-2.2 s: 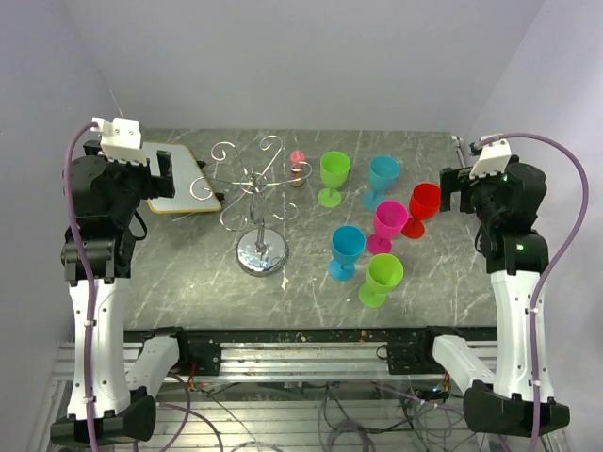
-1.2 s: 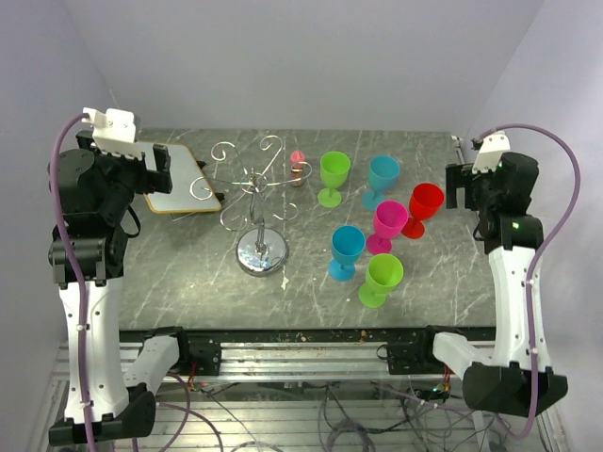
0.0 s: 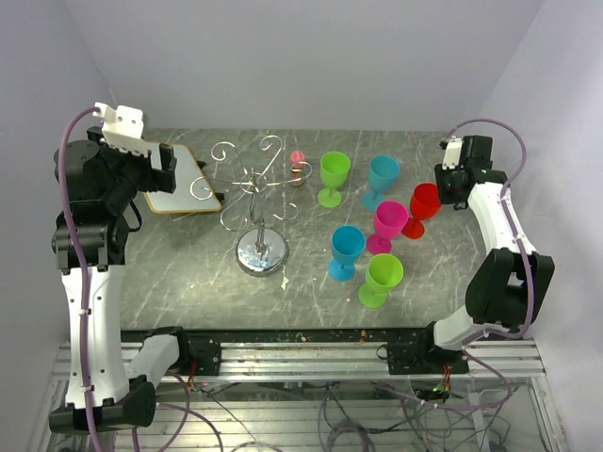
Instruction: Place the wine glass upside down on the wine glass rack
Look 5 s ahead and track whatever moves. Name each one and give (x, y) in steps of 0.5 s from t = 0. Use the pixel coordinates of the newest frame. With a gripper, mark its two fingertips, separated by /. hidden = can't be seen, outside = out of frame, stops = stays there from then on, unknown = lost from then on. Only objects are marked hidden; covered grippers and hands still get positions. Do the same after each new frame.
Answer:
red wine glass: (422, 208) (428, 194) (440, 139) (399, 94) (324, 88) (292, 92) (291, 97) (289, 103) (260, 96) (191, 99) (144, 124)
robot's left gripper: (134, 149)/(175, 159) (131, 149)/(173, 157) (139, 143)/(179, 148) (153, 114)/(190, 122) (223, 100)/(251, 111) (237, 111)/(261, 113) (244, 114)/(256, 115) (251, 113)/(251, 113) (224, 106)/(224, 106) (130, 91)/(130, 91) (83, 115)/(83, 115)
robot's right gripper: (439, 200)/(446, 199) (441, 193)/(442, 193) (472, 128)/(473, 128) (433, 81)/(434, 80) (332, 72)/(333, 72) (314, 75)/(315, 74) (316, 78)/(317, 77) (315, 82)/(315, 81) (309, 102)/(331, 76) (337, 114)/(366, 79) (363, 126)/(393, 95)

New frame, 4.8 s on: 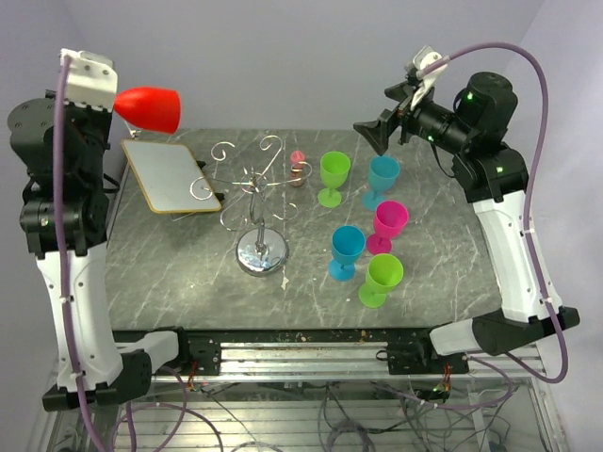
red wine glass: (139, 107) (157, 158) (183, 180) (212, 189) (231, 187) (234, 171) (226, 173) (220, 176) (221, 184) (225, 184) (227, 180)
robot's left gripper: (82, 101)/(82, 101) (127, 136)/(127, 136) (168, 143)/(168, 143) (206, 153)/(206, 153) (227, 151)/(227, 151) (230, 137)/(230, 137) (220, 139)/(220, 139) (214, 142)/(214, 143) (215, 152)/(215, 153) (218, 158)/(218, 164) (218, 156)/(218, 171)
robot's right gripper: (354, 124)/(384, 91) (371, 132)/(401, 101) (375, 134)/(405, 104) (379, 134)/(409, 104) (382, 133)/(412, 104) (386, 133)/(417, 103) (386, 134)/(417, 105) (386, 145)/(416, 118) (387, 166)/(417, 139) (387, 176)/(415, 151) (389, 187)/(418, 164)

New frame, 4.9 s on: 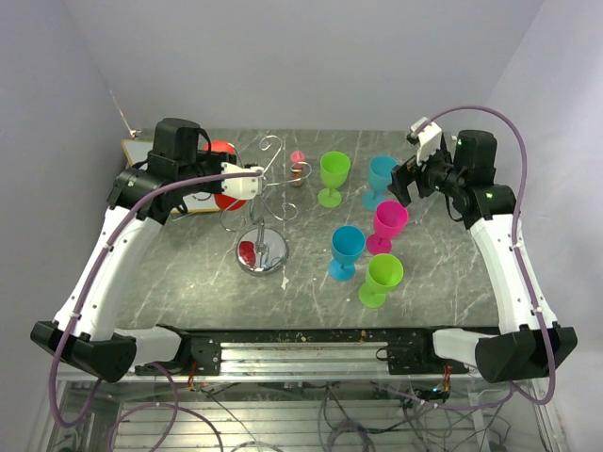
pink wine glass: (387, 226) (387, 226) (387, 226) (387, 226) (387, 226) (411, 204) (441, 158) (433, 110) (403, 74) (358, 86) (342, 91)
robot's left gripper: (218, 158)/(218, 170) (215, 150)/(216, 173) (208, 147)/(210, 175) (198, 149)/(200, 184) (191, 152)/(194, 187) (180, 146)/(187, 183) (163, 119)/(192, 156) (150, 86)/(196, 110) (176, 72)/(219, 92) (233, 79)/(255, 95) (270, 91)/(285, 98)
robot's right gripper: (389, 186)/(417, 163) (390, 195)/(418, 174) (392, 198)/(421, 179) (396, 207)/(413, 197) (399, 214)/(403, 211) (413, 191)/(414, 190) (464, 157)/(466, 156) (459, 99)/(460, 99) (434, 61)/(435, 61) (388, 71)/(389, 70) (373, 74)/(374, 73)

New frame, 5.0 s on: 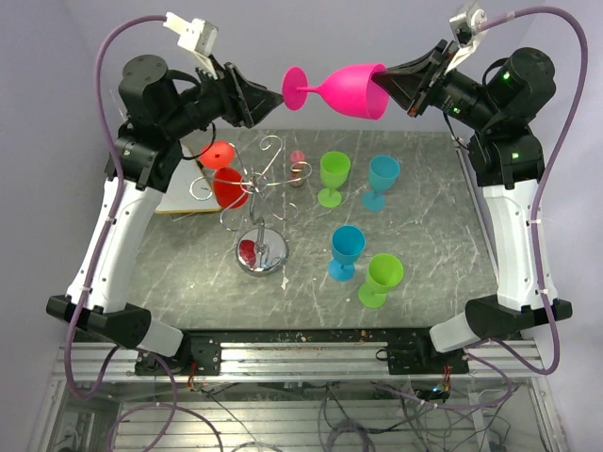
pink wine glass: (342, 90) (337, 96) (337, 99) (334, 100) (307, 99) (238, 120) (185, 181) (177, 219) (194, 223) (215, 217) (213, 208)
robot's left gripper: (268, 90)/(284, 98) (287, 97)/(295, 100) (290, 97)/(291, 98) (289, 94)/(289, 94) (254, 84)/(254, 84) (177, 91)/(177, 91) (143, 151)/(143, 151) (159, 186)/(159, 186) (192, 192)/(192, 192) (216, 185)/(216, 185) (215, 172)/(215, 172)
robot's right gripper: (373, 74)/(374, 73) (367, 80)/(368, 79) (366, 80)/(367, 79) (361, 90)/(369, 79) (368, 105)/(393, 74) (393, 120)/(422, 84) (396, 134)/(425, 102) (400, 141)/(429, 111) (401, 145)/(430, 117) stops

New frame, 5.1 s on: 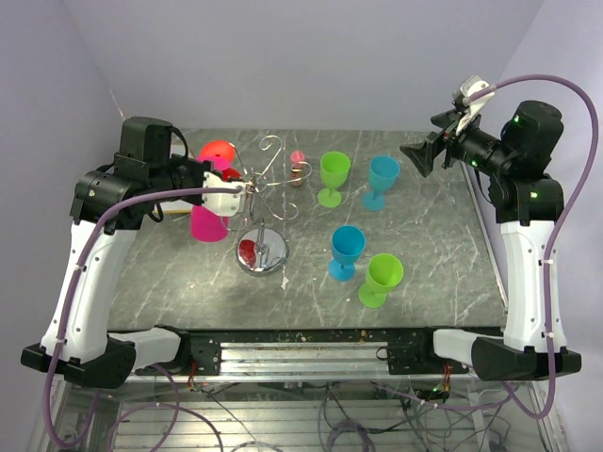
pink wine glass: (210, 205) (200, 208) (194, 218) (197, 223) (204, 226) (206, 223) (208, 218) (209, 216) stops
robot's left gripper: (210, 170)/(210, 170) (200, 173)/(200, 173) (195, 183)/(195, 183) (198, 189)/(198, 189) (206, 194)/(206, 194) (205, 200)/(204, 206) (204, 203)/(202, 214) (203, 197)/(196, 228) (192, 184)/(192, 227) (177, 167)/(189, 211) (165, 153)/(188, 194)
robot's right gripper: (402, 145)/(430, 119) (402, 146)/(430, 119) (402, 147)/(431, 121) (403, 148)/(432, 123) (401, 156)/(428, 132) (401, 168)/(428, 145) (401, 184)/(428, 162) (392, 203)/(413, 183) (367, 224)/(382, 203) (356, 233)/(365, 218) (351, 236)/(354, 231)

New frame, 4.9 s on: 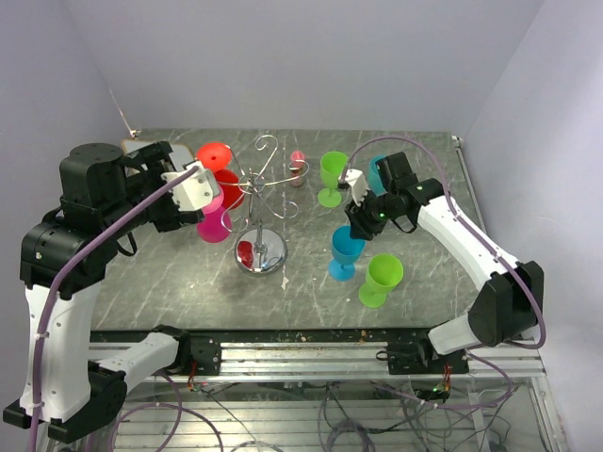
blue wine glass: (347, 251) (357, 218) (362, 174) (361, 122) (348, 104) (338, 106) (336, 110) (306, 100) (253, 71) (213, 69) (233, 105)
robot's left gripper: (166, 155)/(187, 197) (164, 139)/(195, 178) (171, 117)/(210, 149) (223, 93)/(253, 112) (258, 95)/(278, 100) (283, 108)/(294, 110) (293, 114)/(293, 114) (276, 106)/(276, 106) (202, 66)/(202, 66) (167, 54)/(167, 54) (206, 79)/(206, 79)
robot's right gripper: (351, 236)/(355, 229) (351, 213)/(352, 212) (402, 154)/(403, 153) (403, 92)/(404, 91) (370, 85)/(371, 84) (365, 87)/(366, 86) (362, 90)/(363, 89) (359, 107)/(373, 88) (375, 118)/(402, 87) (380, 161)/(406, 132) (388, 173)/(414, 145)

